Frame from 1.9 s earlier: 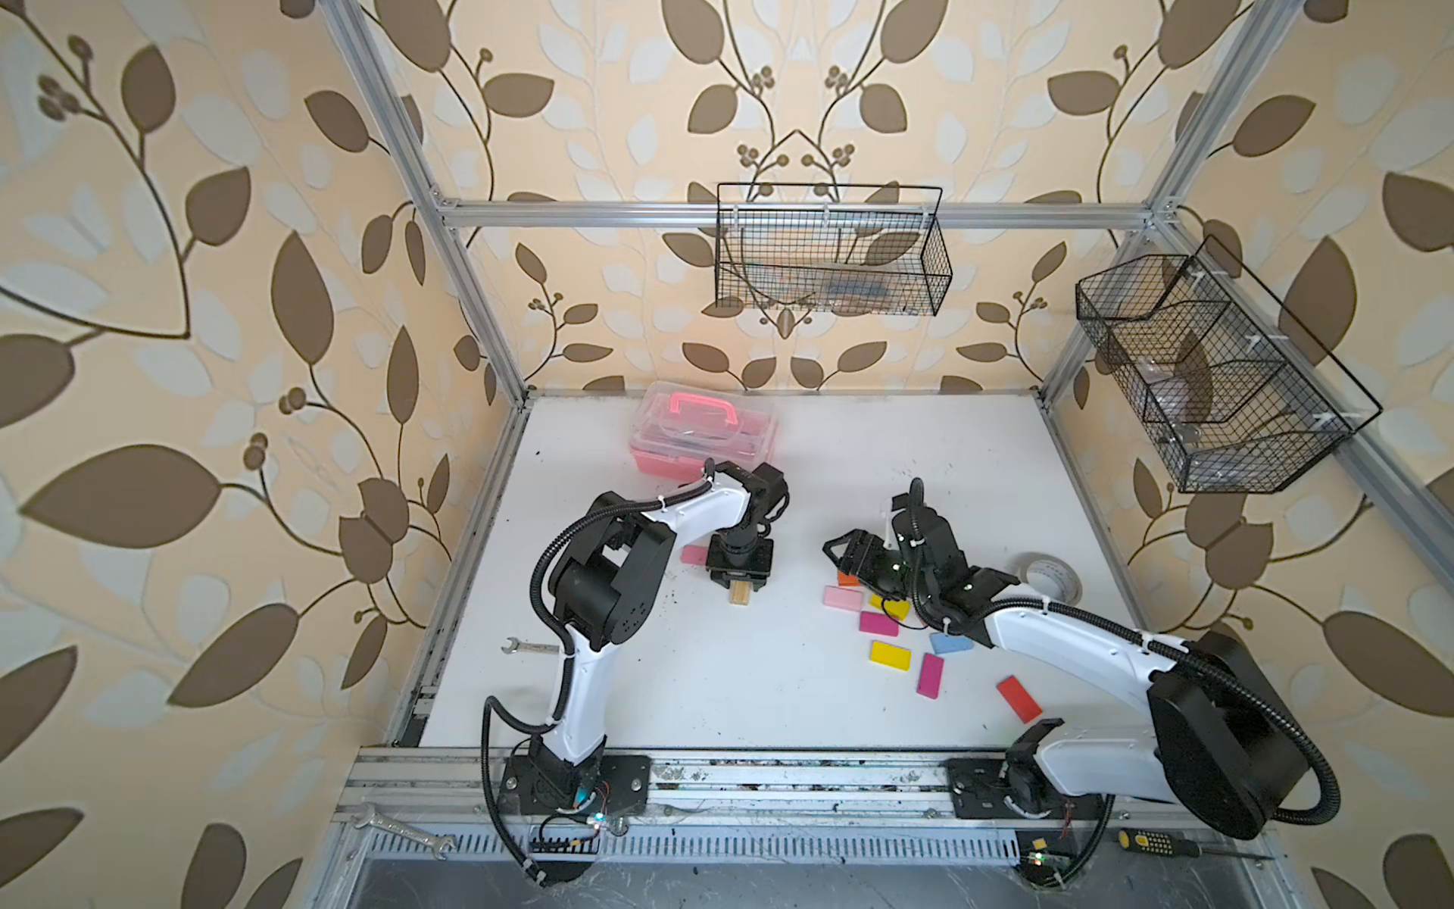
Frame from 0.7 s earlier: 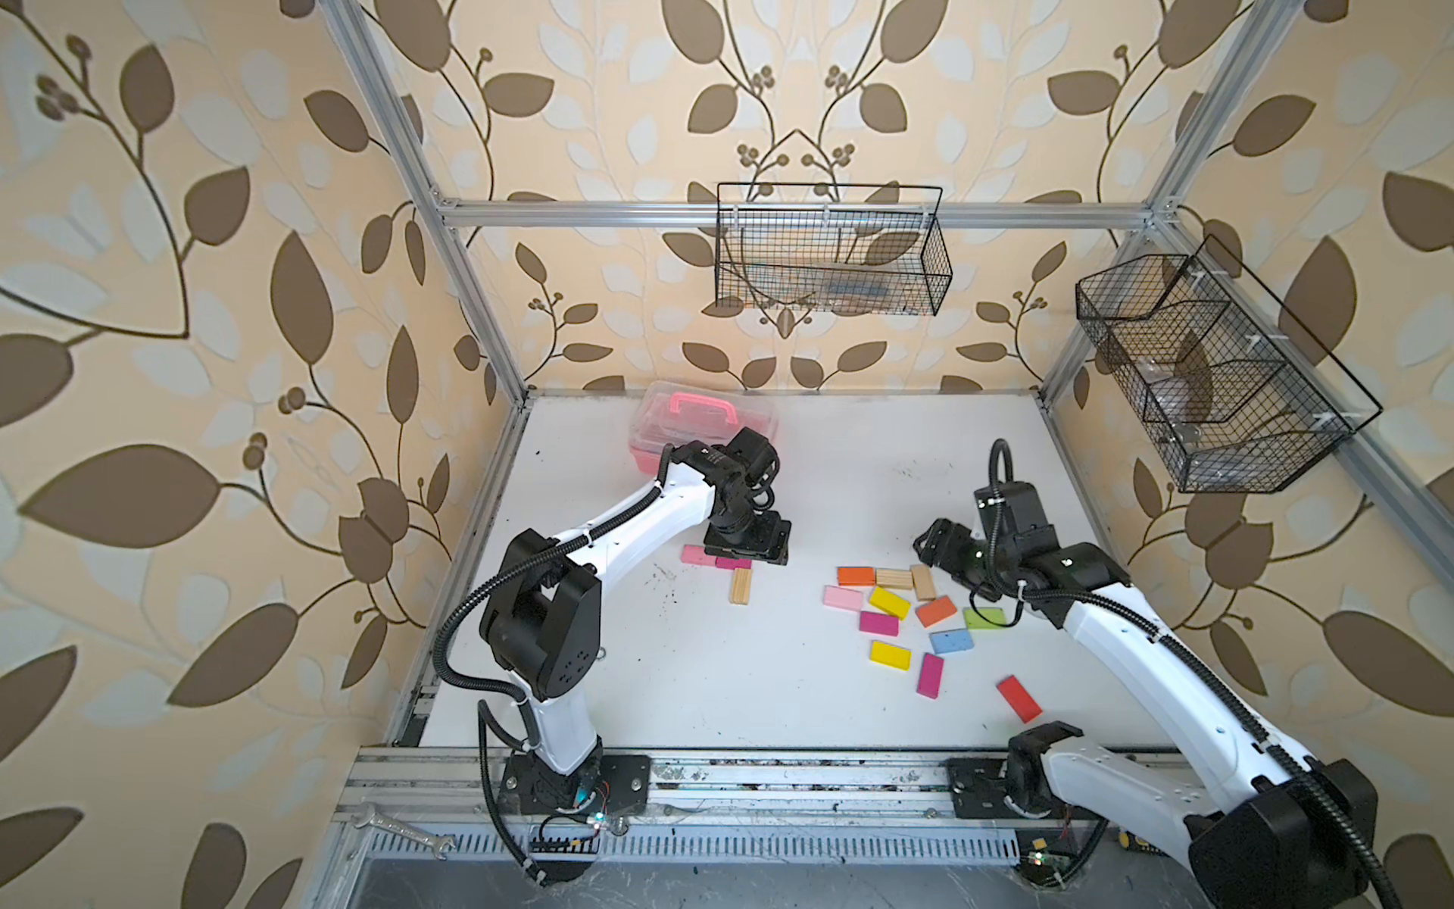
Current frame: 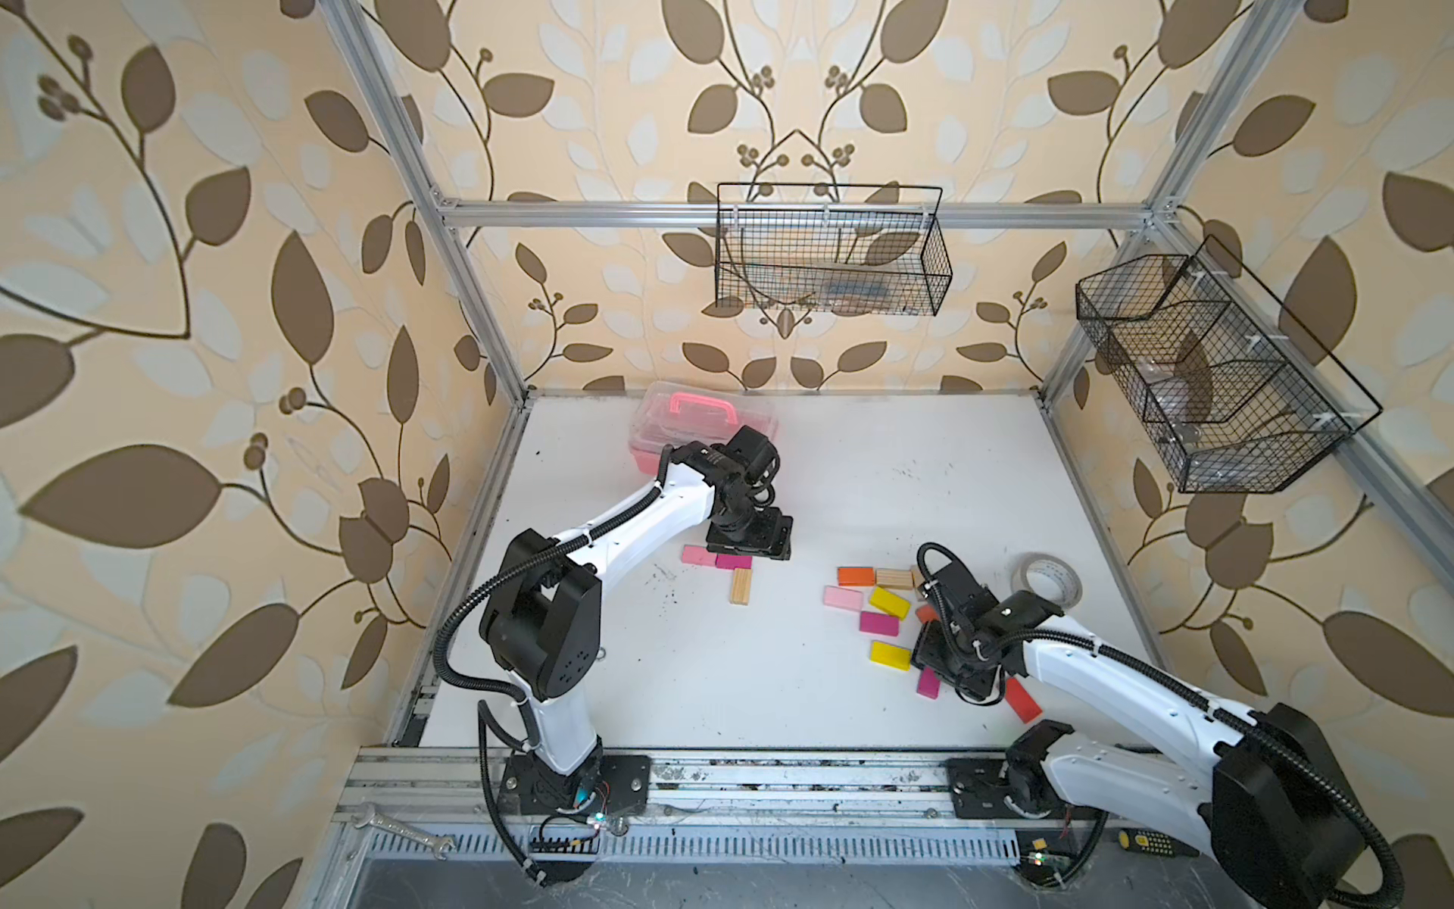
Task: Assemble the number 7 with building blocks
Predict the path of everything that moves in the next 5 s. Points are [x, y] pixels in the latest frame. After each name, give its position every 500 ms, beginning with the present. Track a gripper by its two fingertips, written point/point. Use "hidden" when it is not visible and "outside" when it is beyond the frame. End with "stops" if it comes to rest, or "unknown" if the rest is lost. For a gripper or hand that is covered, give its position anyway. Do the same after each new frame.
magenta block: [929, 675] [926, 676] [895, 662] [802, 625] [755, 635] [751, 631] [745, 629] stops
robot's left gripper: [744, 552]/[788, 557] [743, 552]/[788, 557] [734, 547]/[780, 549] [675, 551]/[720, 535] [666, 561]/[712, 543] [666, 562]/[711, 544] [665, 565]/[710, 547] [685, 604]/[734, 597] [710, 628]/[755, 627] [720, 635]/[758, 629] [723, 629]/[753, 625]
robot's right gripper: [915, 661]/[951, 682] [914, 667]/[937, 679] [900, 650]/[915, 656] [771, 621]/[784, 623] [745, 636]/[758, 637] [746, 631]/[759, 633] [730, 620]/[753, 625] [789, 577]/[812, 589] [816, 592]/[839, 605] [829, 603]/[851, 616] [842, 612]/[863, 625]

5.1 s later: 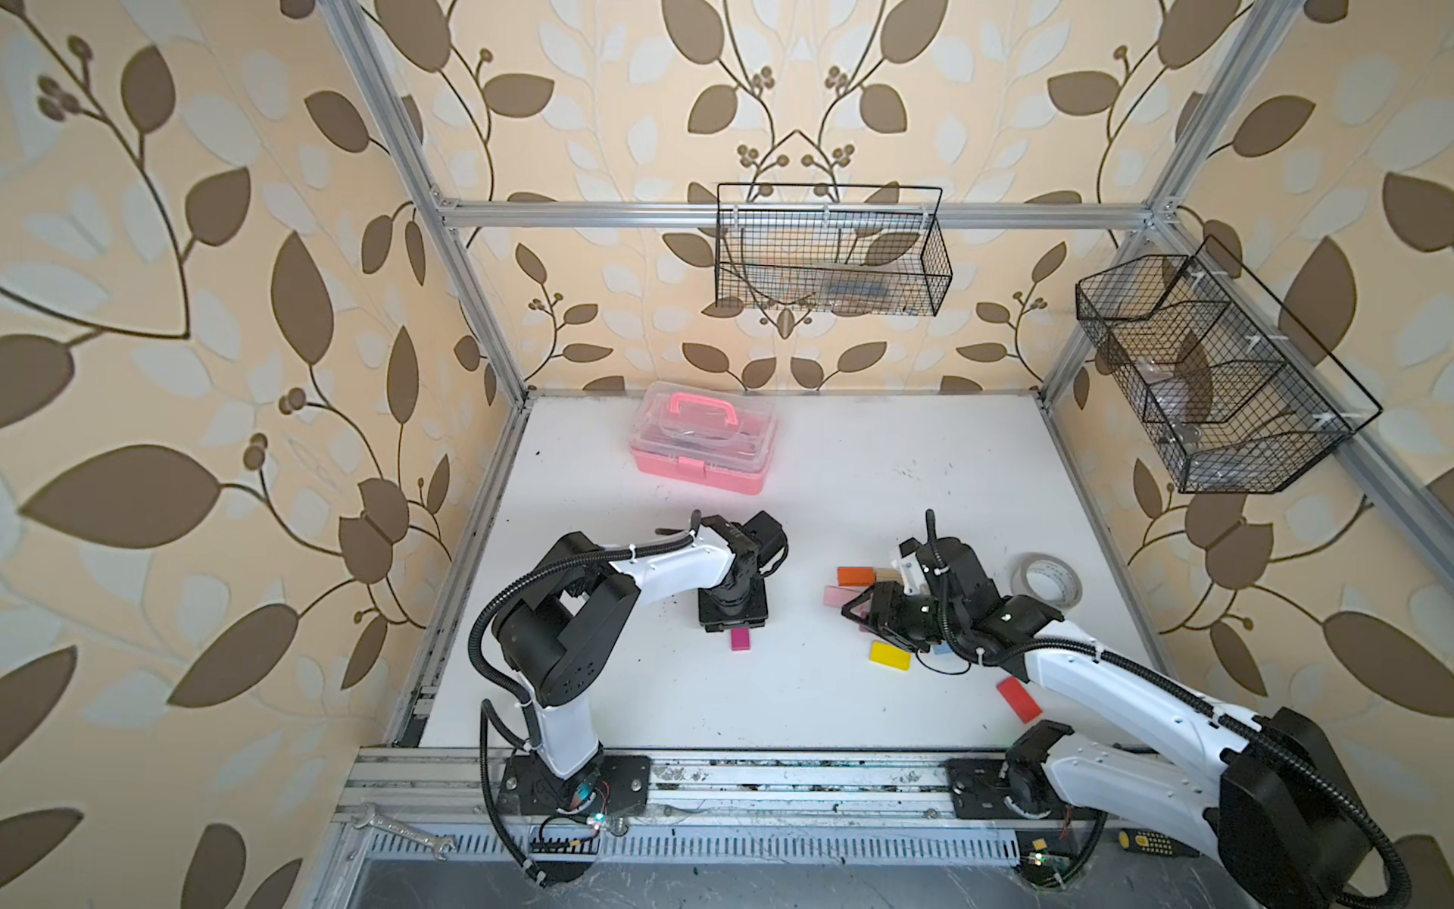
robot's left gripper: [724, 628]/[751, 625] [725, 625]/[744, 624] [728, 620]/[747, 621] [730, 618]/[749, 619] [730, 618]/[749, 619] [726, 617]/[752, 619] [729, 553]/[769, 557] [718, 518]/[761, 514] [718, 531]/[769, 526] stops
robot's right gripper: [843, 610]/[864, 624] [842, 606]/[862, 619] [842, 606]/[861, 619] [841, 604]/[860, 618] [840, 604]/[859, 617] [839, 604]/[857, 617] [873, 546]/[910, 566] [861, 630]/[919, 644] [866, 650]/[922, 670] [865, 649]/[910, 664] [868, 649]/[900, 658]

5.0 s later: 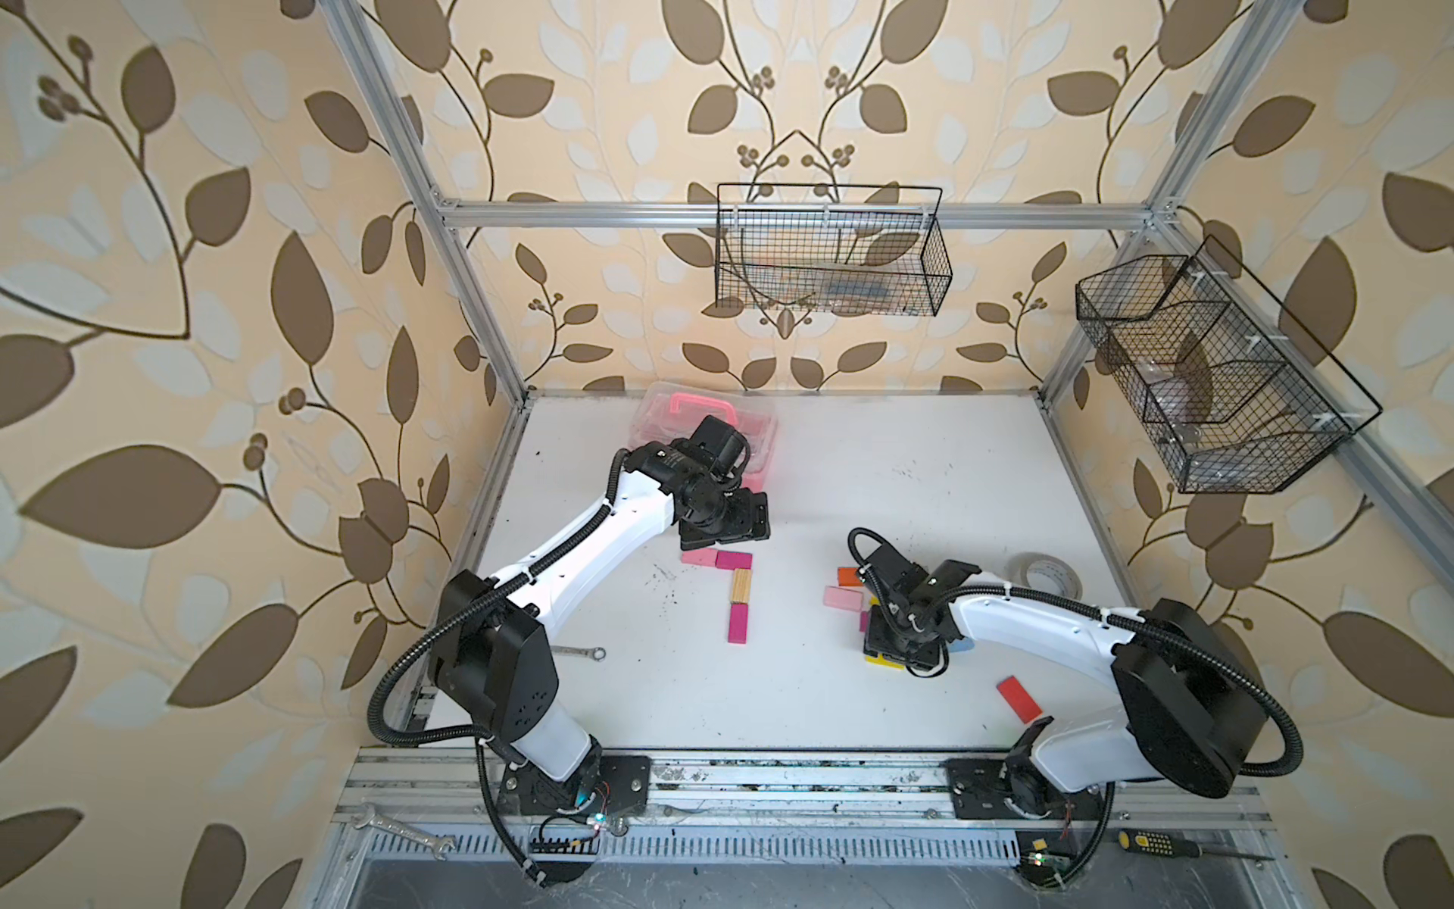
yellow block: [886, 654] hidden hidden hidden hidden hidden [741, 664] stops
robot's left gripper: [716, 540]/[768, 532] [688, 536]/[740, 522] [634, 561]/[684, 536] [616, 576]/[670, 551] [615, 576]/[669, 551] [635, 588]/[685, 562] [662, 593]/[707, 565] stops
robot's right gripper: [868, 649]/[900, 658] [814, 612]/[844, 606] [725, 655]/[743, 623] [729, 684]/[740, 646] [732, 690]/[746, 634] [767, 584]/[809, 585] [751, 670]/[786, 681] [749, 676]/[785, 689] [748, 674]/[784, 686] [737, 666]/[770, 677] [727, 647]/[760, 658]

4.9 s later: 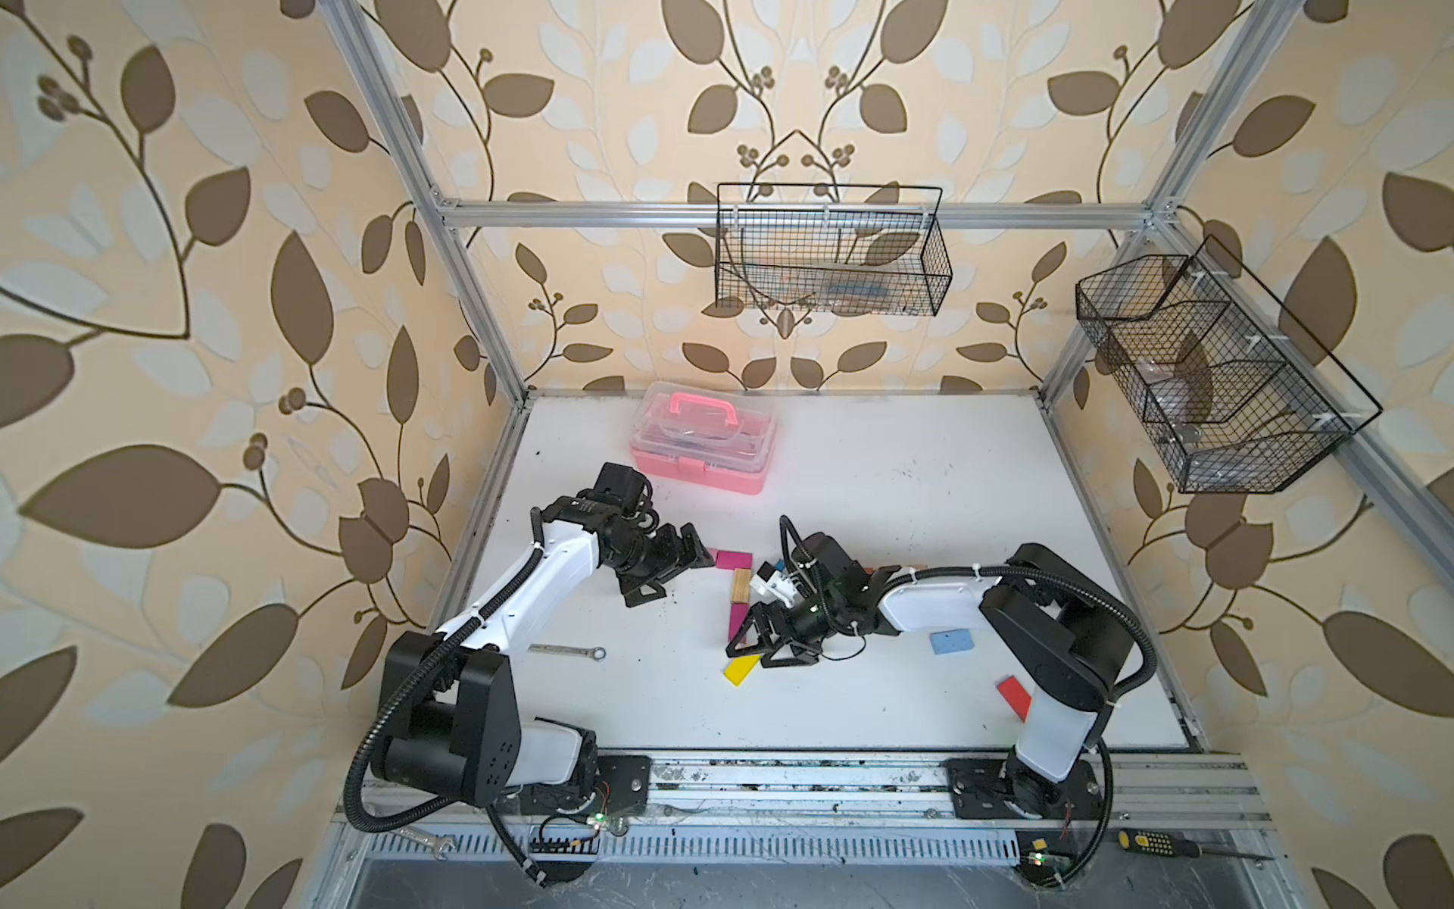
robot's right gripper: [730, 652]/[762, 663] [723, 643]/[755, 654] [719, 641]/[751, 652] [716, 640]/[748, 652] [730, 637]/[768, 640] [747, 705]/[773, 644] [745, 701]/[774, 642] [744, 709]/[773, 651] [738, 708]/[768, 651] [740, 692]/[775, 641] [738, 684]/[775, 636]

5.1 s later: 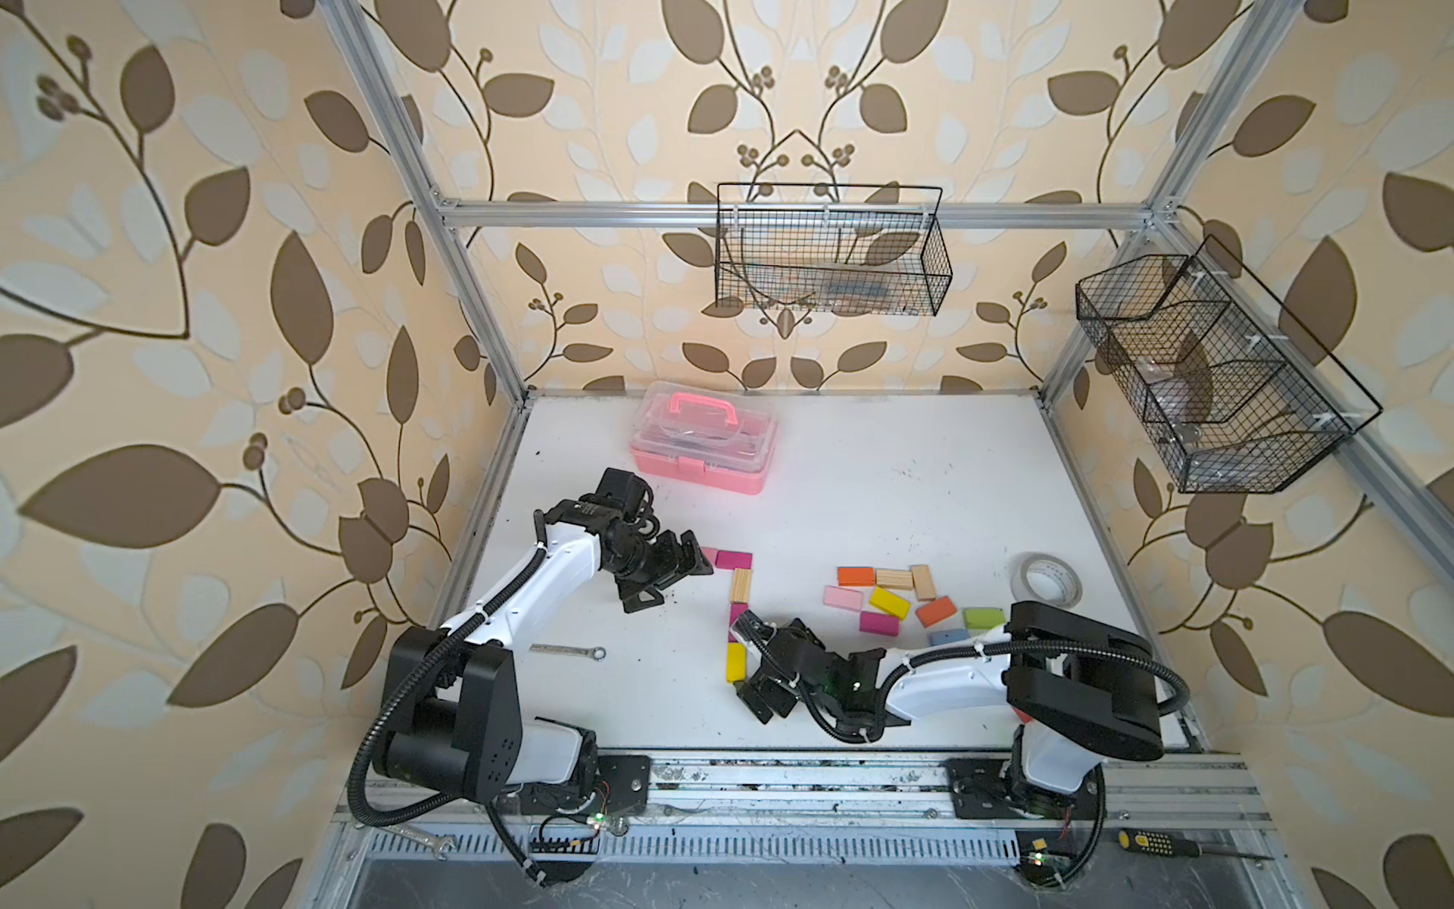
robot's left gripper: [664, 599]/[711, 571] [664, 601]/[711, 573] [664, 601]/[711, 573] [664, 601]/[711, 573] [665, 572]/[712, 545] [681, 537]/[728, 512] [702, 512]/[750, 489] [708, 528]/[755, 506] [711, 510]/[758, 488] [710, 513]/[757, 491] [700, 526]/[749, 503]
robot's right gripper: [737, 684]/[774, 636] [735, 681]/[772, 634] [735, 680]/[773, 633] [737, 680]/[775, 633] [775, 580]/[827, 551] [909, 484]/[958, 505] [876, 517]/[927, 537] [836, 552]/[891, 561] [826, 534]/[878, 541] [832, 528]/[885, 536] [825, 553]/[871, 557]

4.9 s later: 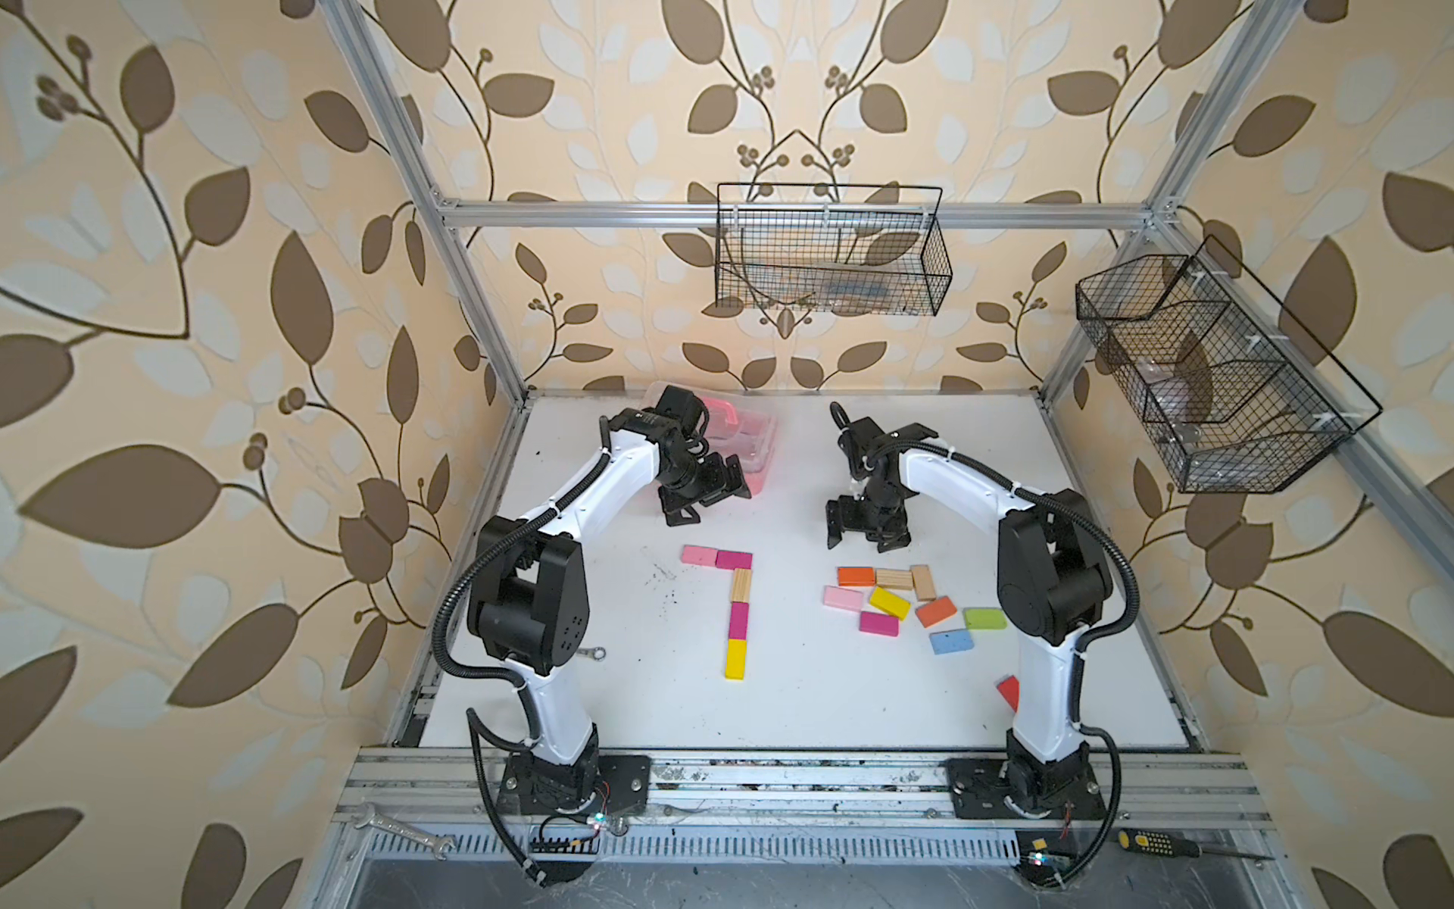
orange block: [857, 575] [857, 575] [857, 575] [853, 575] [850, 577] [841, 567] [810, 560] [793, 559] stops
robot's right gripper: [829, 545]/[876, 549] [828, 572]/[875, 575] [832, 571]/[876, 573] [835, 566]/[870, 568] [829, 572]/[868, 574] [830, 573]/[864, 575] [787, 545]/[819, 549] [775, 559]/[806, 562] [776, 556]/[812, 559] [769, 554]/[816, 558] [787, 503]/[838, 512]

